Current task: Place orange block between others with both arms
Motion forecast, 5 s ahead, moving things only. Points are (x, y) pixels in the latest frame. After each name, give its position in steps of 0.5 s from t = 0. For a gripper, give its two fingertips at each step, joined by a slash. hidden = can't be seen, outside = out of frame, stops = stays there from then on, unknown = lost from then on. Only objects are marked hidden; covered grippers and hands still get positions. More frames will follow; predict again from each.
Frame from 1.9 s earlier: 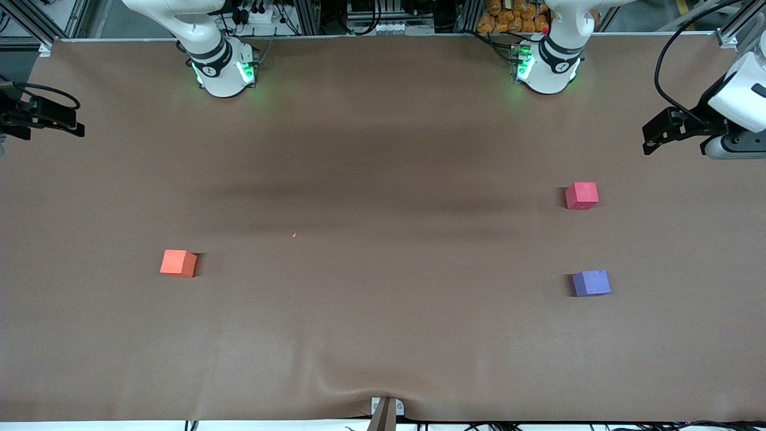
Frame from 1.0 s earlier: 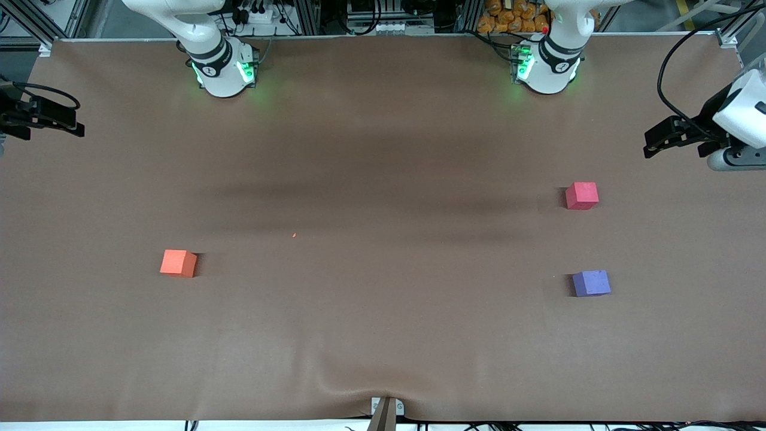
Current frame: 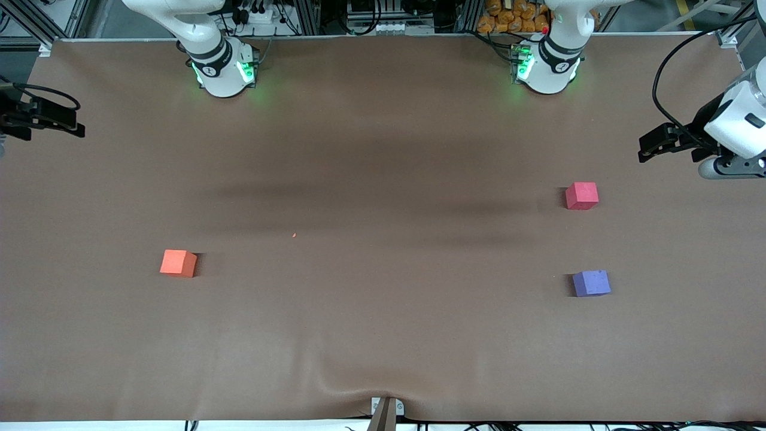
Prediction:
orange block: (178, 263) (178, 263) (178, 263) (178, 263) (178, 263) (181, 265) (194, 276) (248, 265) (329, 241) (410, 216) (415, 216)
robot's right gripper: (32, 135)/(82, 132) (74, 151)/(119, 147) (113, 200)/(153, 197) (141, 240)/(175, 239) (151, 256)/(183, 256) (158, 261)/(187, 260) (173, 267)/(189, 267) (260, 264)/(275, 260) (351, 234)/(366, 231) (403, 209)/(418, 209) (403, 208)/(423, 208)

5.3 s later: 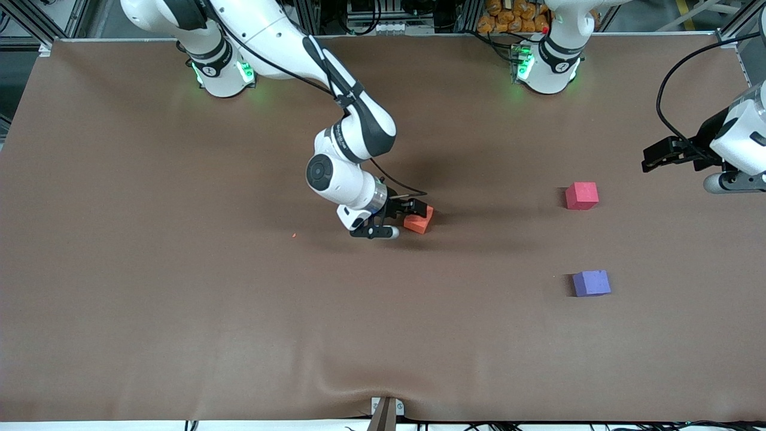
orange block: (418, 217) (418, 217) (418, 217) (418, 217) (418, 217) (418, 217) (418, 218) (431, 222) (474, 234) (521, 237) (570, 235)
robot's left gripper: (645, 168)/(692, 166) (631, 175)/(677, 175) (553, 198)/(594, 191) (471, 215)/(501, 193) (425, 220)/(444, 194) (412, 227)/(426, 200) (412, 228)/(426, 201) (416, 229)/(424, 211) (464, 245)/(475, 228) (554, 239)/(571, 227) (597, 238)/(614, 231)
robot's right gripper: (397, 215)/(425, 214) (342, 211)/(372, 210) (155, 185)/(195, 182) (68, 186)/(113, 180) (51, 183)/(97, 179) (39, 181)/(85, 177) (41, 180)/(87, 175) (32, 171)/(77, 169) (26, 169)/(72, 167) stops

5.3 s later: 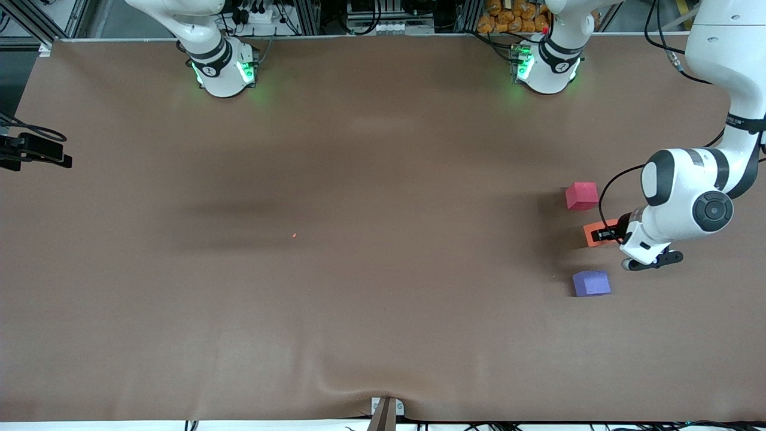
orange block: (601, 233) (599, 240) (590, 241) stops
robot's left gripper: (595, 236)/(613, 232) (593, 242)/(612, 241) (584, 242)/(603, 242) (573, 243)/(591, 244) (575, 244)/(593, 244) stops

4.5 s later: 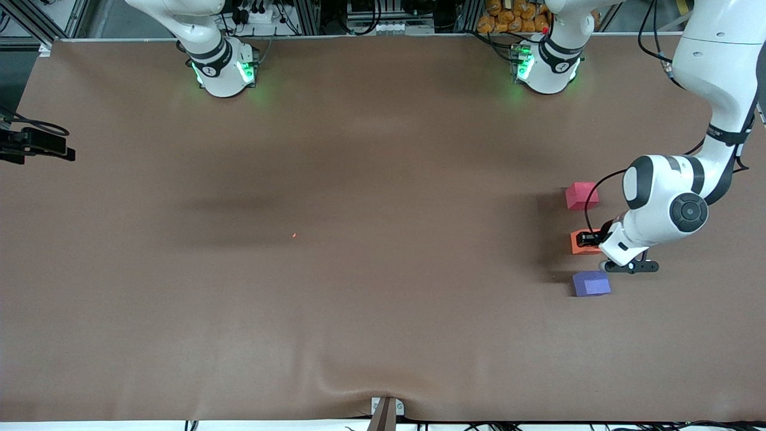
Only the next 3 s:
robot's left gripper: (580, 244)/(599, 243) (580, 243)/(599, 243) (576, 243)/(607, 243) (610, 240)/(649, 239) (655, 214)/(705, 213) (651, 176)/(704, 177) (647, 155)/(699, 154)

